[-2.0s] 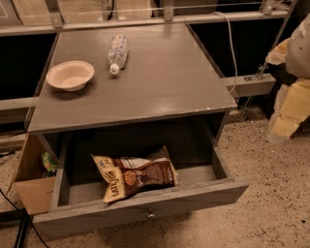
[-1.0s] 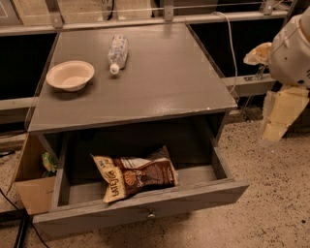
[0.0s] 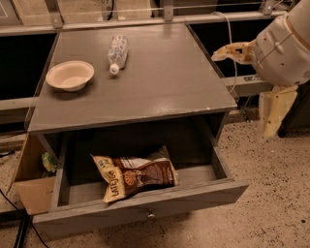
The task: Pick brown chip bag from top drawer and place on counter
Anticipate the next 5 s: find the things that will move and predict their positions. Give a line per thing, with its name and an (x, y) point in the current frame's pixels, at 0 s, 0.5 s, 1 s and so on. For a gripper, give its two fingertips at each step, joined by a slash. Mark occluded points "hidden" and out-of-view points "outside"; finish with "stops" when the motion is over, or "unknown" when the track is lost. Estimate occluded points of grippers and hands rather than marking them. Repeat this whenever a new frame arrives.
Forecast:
robot gripper: (212, 59)/(265, 138) (209, 60)/(264, 138) (188, 75)/(256, 141) (169, 90)/(248, 143) (162, 94)/(244, 141) (147, 115)/(234, 145) (137, 137)/(224, 144) (133, 143)/(213, 142) (131, 139)/(210, 137) (121, 147)/(197, 140) (112, 155)/(185, 144)

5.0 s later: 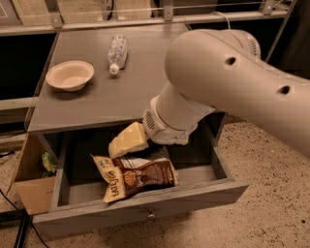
robot gripper: (112, 155)/(185, 144) (105, 162)/(174, 150) (96, 174)/(163, 158) (96, 175)/(162, 158) (90, 178)/(156, 160) (87, 180)/(150, 162) (90, 183)/(150, 164) (93, 185)/(152, 166) (96, 187)/(154, 167) (109, 185)/(144, 172) (119, 182)/(135, 176)

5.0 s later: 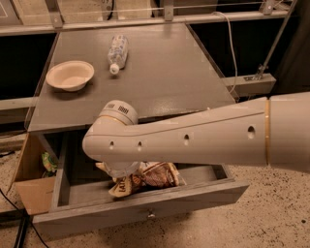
brown chip bag: (141, 175) (141, 175) (136, 174) (132, 169) (127, 162) (127, 161) (128, 159) (135, 153) (140, 147) (140, 141) (140, 135)
robot gripper: (119, 182)/(135, 176) (122, 181)/(132, 177) (122, 174)/(130, 172) (119, 164)/(127, 163) (114, 152)/(122, 153) (115, 149)/(123, 151) (116, 147)/(124, 149) (126, 139)/(133, 142) (136, 131)/(141, 136) (137, 125)/(143, 130) (139, 118)/(144, 124)

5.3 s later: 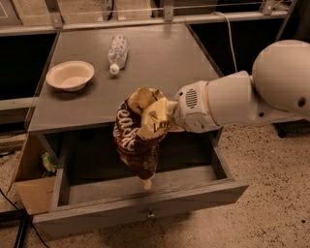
brown chip bag: (140, 131) (139, 111) (137, 92) (126, 66) (113, 59) (100, 61) (97, 63) (105, 68) (111, 73) (117, 76) (124, 78)
robot gripper: (139, 114)/(145, 120) (140, 89)/(146, 95) (140, 65)/(146, 71) (129, 39)/(135, 45) (116, 31)/(122, 38) (102, 32)/(108, 39) (98, 36)/(104, 42) (106, 42)/(112, 48) (113, 49)/(119, 54) (121, 54)/(127, 59) (132, 56)/(138, 62)

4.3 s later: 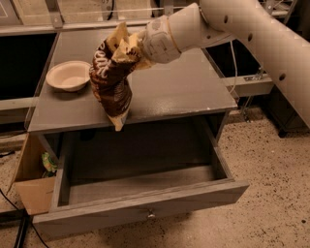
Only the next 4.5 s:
brown chip bag: (114, 76) (122, 77) (129, 79) (139, 78) (147, 79) (150, 82) (149, 84) (144, 85) (143, 85) (133, 84)
robot gripper: (117, 53)/(123, 58) (128, 56)/(134, 61) (139, 58)/(145, 63) (151, 59)/(157, 64) (159, 59)/(165, 64) (163, 62)/(169, 66) (160, 65)/(167, 70) (155, 67)/(162, 71) (155, 67)/(161, 71) (138, 62)/(186, 81)

